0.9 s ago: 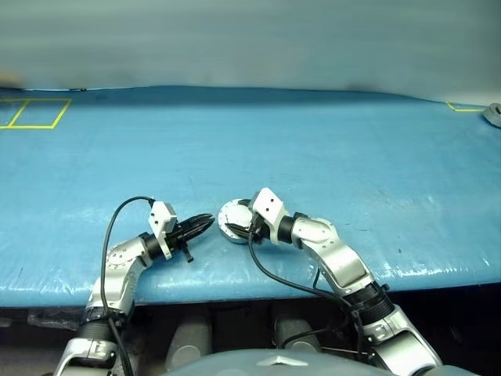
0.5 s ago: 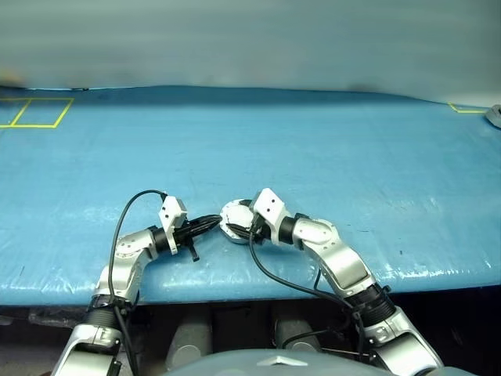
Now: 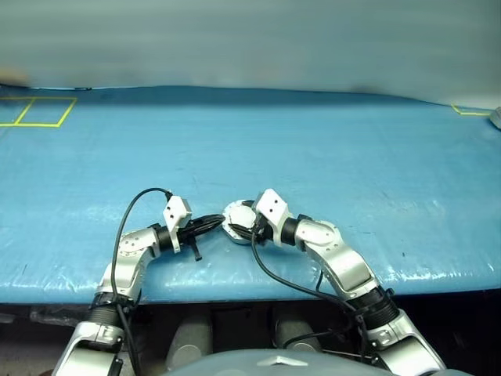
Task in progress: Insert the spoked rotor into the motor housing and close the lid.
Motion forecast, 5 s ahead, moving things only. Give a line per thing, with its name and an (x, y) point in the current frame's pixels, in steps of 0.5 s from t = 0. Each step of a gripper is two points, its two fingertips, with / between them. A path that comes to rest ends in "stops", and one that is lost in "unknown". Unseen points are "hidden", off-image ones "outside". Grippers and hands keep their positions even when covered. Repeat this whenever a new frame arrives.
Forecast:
round silver motor housing with lid: (243, 222) (246, 223) (245, 223) (244, 222) (243, 221) (260, 204) (264, 168) (252, 170) (242, 179) (236, 185) (219, 184)
left gripper: (225, 218)/(223, 215) (228, 218)/(225, 215) (229, 218)/(226, 216) (229, 218)/(226, 217) (229, 219)/(226, 217) (222, 196)/(218, 202) (228, 189)/(228, 197) (236, 177)/(239, 189) (242, 175)/(241, 189) (245, 177)/(243, 190) (227, 175)/(225, 187)
right gripper: (228, 225)/(241, 203) (236, 207)/(254, 190) (250, 206)/(263, 203) (255, 216)/(259, 221) (258, 219)/(258, 227) (275, 198)/(275, 211) (282, 166)/(280, 180) (271, 167)/(271, 181) (261, 175)/(263, 188) (256, 181)/(259, 191) (253, 185)/(260, 191)

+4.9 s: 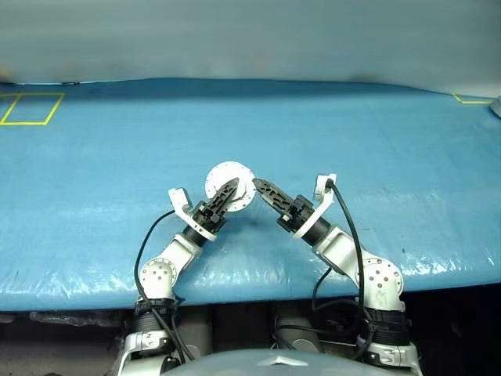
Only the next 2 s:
round silver motor housing with lid: (231, 186) (174, 173) (153, 170) stops
left gripper: (239, 178)/(237, 191) (179, 162)/(179, 172) (156, 155)/(159, 162) (140, 141)/(126, 150) (180, 143)/(157, 143)
right gripper: (253, 179)/(257, 189) (254, 208)/(271, 201) (253, 214)/(271, 205) (255, 202)/(274, 193) (263, 193)/(283, 184)

